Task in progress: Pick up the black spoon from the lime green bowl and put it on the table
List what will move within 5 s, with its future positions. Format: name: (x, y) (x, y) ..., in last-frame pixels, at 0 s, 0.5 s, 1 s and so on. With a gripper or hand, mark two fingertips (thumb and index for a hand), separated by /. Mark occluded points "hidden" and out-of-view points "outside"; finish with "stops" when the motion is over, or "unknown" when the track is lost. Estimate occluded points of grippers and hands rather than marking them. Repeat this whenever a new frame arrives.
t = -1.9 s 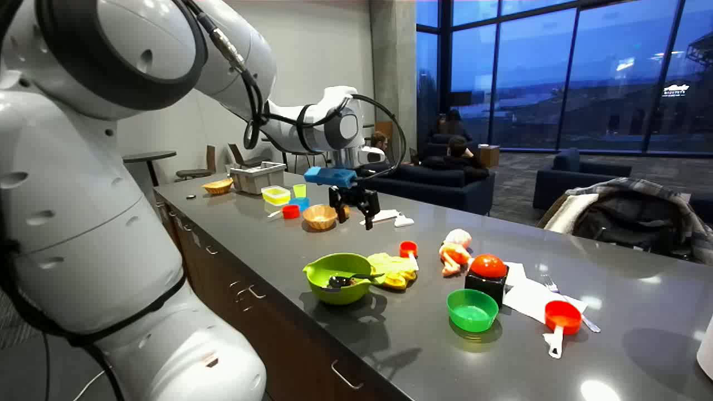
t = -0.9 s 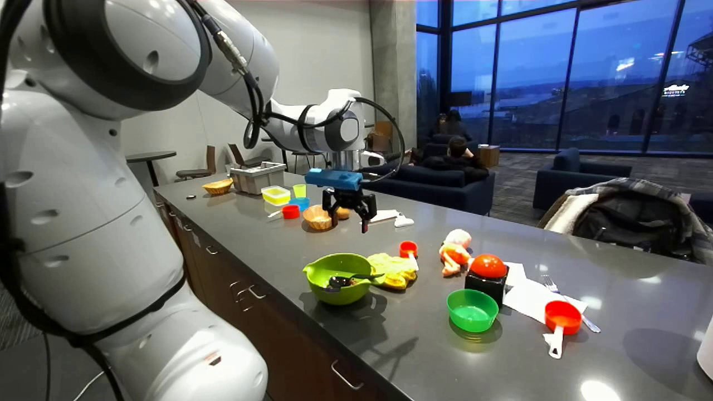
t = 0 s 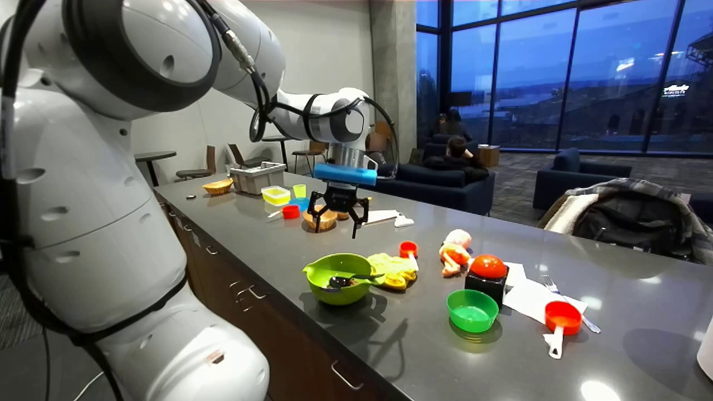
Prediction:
gripper: (353, 238)/(320, 233) (353, 242)/(320, 238) (359, 244)/(330, 242) (364, 248)/(342, 248) (370, 254)/(349, 256) (376, 263)/(356, 265) (376, 271)/(356, 272) (374, 280)/(354, 280) (373, 279)/(354, 279) (375, 266)/(356, 267) (385, 266)/(366, 267)

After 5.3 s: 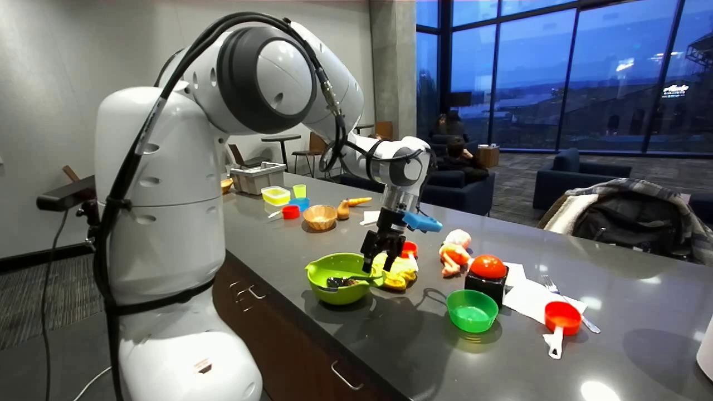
black spoon: (350, 280) (350, 280) (350, 280) (350, 280) (350, 282) (348, 279) (344, 268) (348, 256) (352, 246) (365, 241) (383, 239)
white paper towel sheet: hidden hidden hidden hidden (700, 290) (678, 275) (667, 292) (673, 293) hidden hidden hidden
human hand: outside outside outside outside outside (694, 225)/(672, 206) outside (710, 287)/(703, 283) outside outside outside
gripper: (386, 271)/(367, 272) (384, 272)/(366, 272) (384, 273)/(365, 273) (384, 276)/(365, 276) (384, 282)/(367, 282) (379, 286)/(373, 286) (379, 280)/(378, 280) (384, 264)/(383, 264) (387, 251)/(386, 251) (398, 247)/(397, 247) (415, 247)/(414, 247)

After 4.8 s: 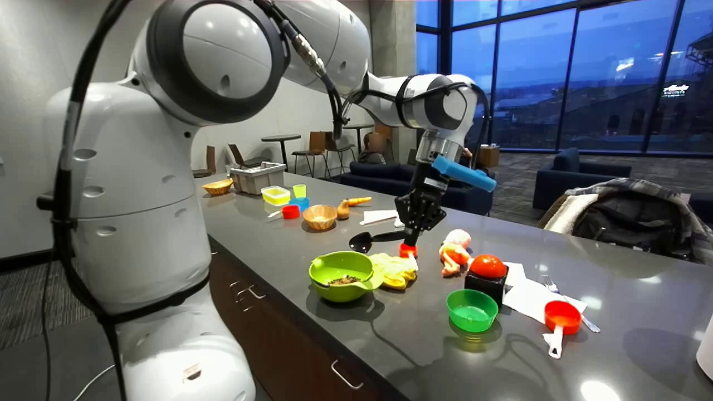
black spoon: (378, 238) (390, 241) (385, 260) (378, 279) (384, 288) (391, 298) (399, 304) (404, 309) (407, 315) stops
gripper: (410, 246)/(409, 246) (413, 253)/(412, 252) (392, 277)/(390, 276) (376, 301)/(375, 300) (375, 315)/(374, 314) (382, 329)/(381, 328) (385, 342)/(384, 340) (385, 349)/(384, 348) (394, 339)/(389, 332) (411, 328)/(396, 305) (421, 319)/(391, 289)

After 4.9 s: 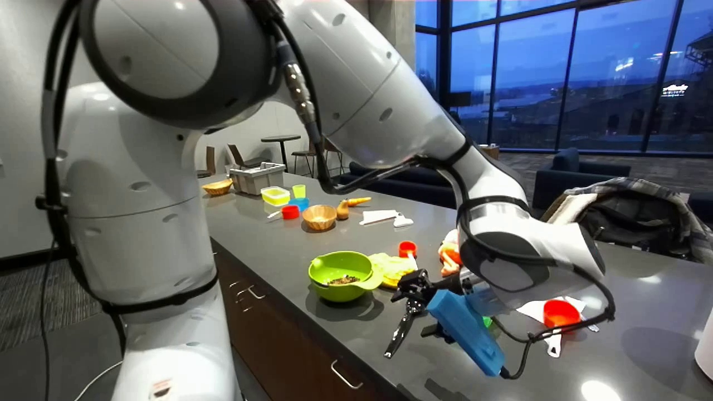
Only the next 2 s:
gripper: (422, 333)/(394, 301) (403, 277)/(367, 255) (387, 233)/(350, 228) (397, 213)/(364, 215) (397, 198)/(367, 201)

